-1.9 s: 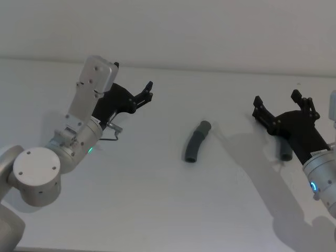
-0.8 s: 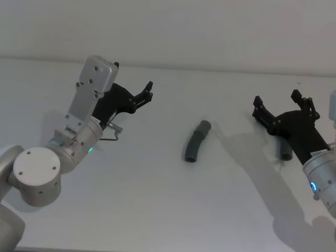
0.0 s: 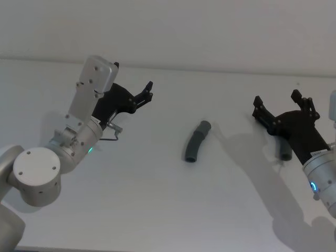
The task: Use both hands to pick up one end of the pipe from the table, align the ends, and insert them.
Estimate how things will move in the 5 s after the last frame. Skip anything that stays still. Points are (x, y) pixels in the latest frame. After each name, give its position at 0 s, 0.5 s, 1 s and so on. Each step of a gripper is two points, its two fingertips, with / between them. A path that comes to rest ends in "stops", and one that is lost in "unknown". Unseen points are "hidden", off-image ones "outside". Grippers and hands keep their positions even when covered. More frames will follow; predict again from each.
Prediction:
robot's left gripper: (118, 65)/(151, 84) (118, 64)/(151, 84) (120, 67)/(153, 86) (150, 73)/(182, 89) (181, 83)/(212, 100) (196, 93)/(225, 114) (193, 96)/(222, 116) (191, 104)/(219, 125) (187, 112)/(215, 132) (183, 116)/(211, 135) (185, 119)/(212, 138)

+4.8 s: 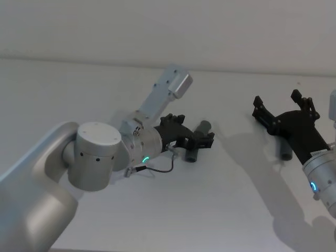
robot's left gripper: (184, 119)/(211, 137) (186, 121)/(213, 138) (186, 120)/(213, 138) (187, 120)/(213, 138) (187, 122)/(213, 140) (188, 123)/(213, 142) (189, 126)/(214, 145) (192, 128)/(212, 144) (196, 132)/(207, 140) stops
robot's right gripper: (257, 98)/(293, 90) (257, 98)/(293, 90) (257, 98)/(293, 90) (257, 98)/(293, 90) (257, 98)/(293, 90) (257, 98)/(293, 90) (257, 98)/(293, 90) (257, 98)/(293, 90) (257, 98)/(293, 90) (257, 98)/(293, 90) (255, 105)/(291, 97)

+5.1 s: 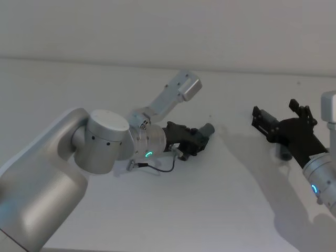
gray corrugated pipe with white connector: (198, 139) (198, 139) (198, 139) (198, 139) (198, 139) (198, 139) (198, 139) (199, 138) (200, 130) (196, 122) (188, 123)
gray corrugated pipe with socket: (275, 133) (275, 133) (275, 133) (275, 133) (274, 133) (274, 133) (274, 132) (272, 132) (268, 125) (276, 110) (289, 104)
robot's left gripper: (197, 133)/(206, 140) (197, 133)/(206, 140) (197, 133)/(206, 140) (197, 133)/(206, 140) (197, 133)/(206, 140) (197, 133)/(206, 140) (197, 133)/(206, 140) (197, 133)/(206, 140) (199, 125)/(208, 133) (196, 114)/(204, 122) (188, 117)/(194, 126)
robot's right gripper: (255, 109)/(291, 100) (257, 124)/(290, 116) (259, 123)/(290, 116) (260, 127)/(291, 120) (258, 128)/(288, 122) (263, 127)/(280, 123) (269, 126)/(275, 125) (269, 127)/(275, 125) (262, 121)/(268, 120) (274, 101)/(279, 100) (287, 95)/(292, 92)

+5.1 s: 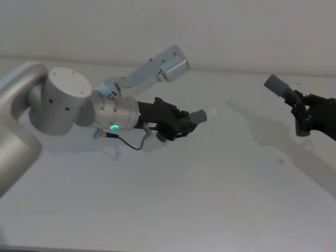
gray corrugated pipe with white connector: (186, 123) (190, 119) (196, 121) (200, 124) (200, 126) (201, 127) (202, 129) (202, 129) (203, 129) stops
gray corrugated pipe with socket: (291, 103) (289, 112) (288, 121) (288, 127) (287, 129) (286, 133) (283, 139) (282, 143) (280, 144) (277, 144) (277, 143)
robot's left gripper: (188, 117)/(194, 127) (191, 113)/(195, 124) (200, 113)/(202, 126) (203, 118)/(203, 131) (203, 120)/(203, 132) (203, 121)/(203, 134) (205, 123)/(205, 136) (206, 124)/(205, 137) stops
robot's right gripper: (287, 95)/(292, 92) (285, 104)/(288, 100) (283, 116)/(286, 111) (282, 121)/(284, 117) (282, 123)/(284, 119) (280, 127)/(281, 122) (277, 134)/(278, 130) (276, 139)/(277, 134) (273, 141)/(274, 135) (270, 140)/(271, 135) (270, 140)/(271, 135)

